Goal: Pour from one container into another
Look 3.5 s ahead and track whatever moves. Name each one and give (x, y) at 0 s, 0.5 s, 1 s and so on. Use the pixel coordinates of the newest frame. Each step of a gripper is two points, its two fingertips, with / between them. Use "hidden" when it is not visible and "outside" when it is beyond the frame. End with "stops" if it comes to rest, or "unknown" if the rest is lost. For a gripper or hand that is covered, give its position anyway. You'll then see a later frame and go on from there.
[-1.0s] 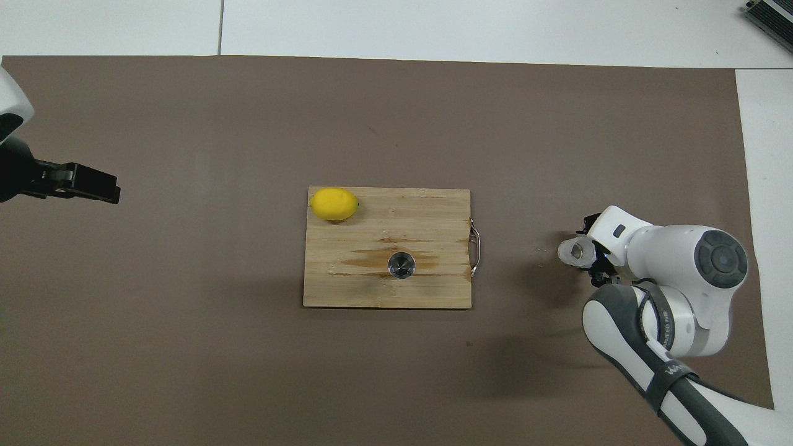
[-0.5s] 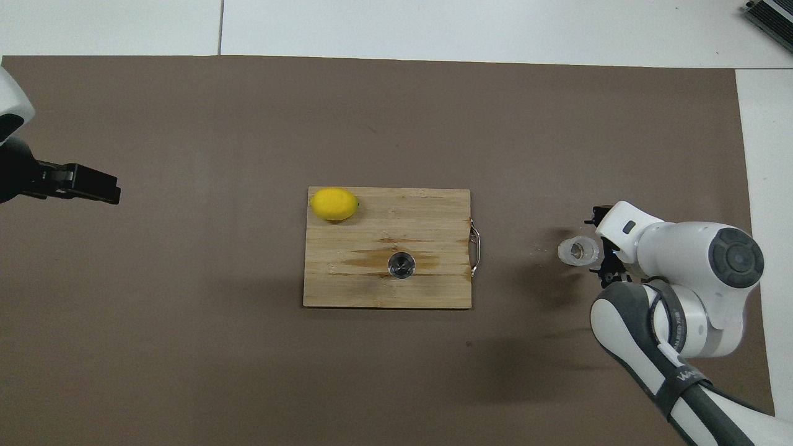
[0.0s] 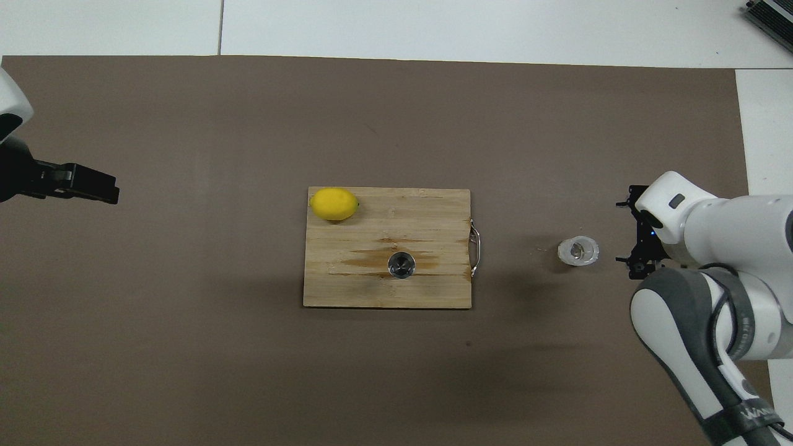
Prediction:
robot's right gripper: (622, 205)/(622, 255) (659, 183)/(635, 234) (688, 168)/(633, 202) (708, 186)/(637, 196) (719, 208)/(649, 216) (725, 207)/(655, 210) (718, 213)/(649, 206) (715, 217)/(646, 209)

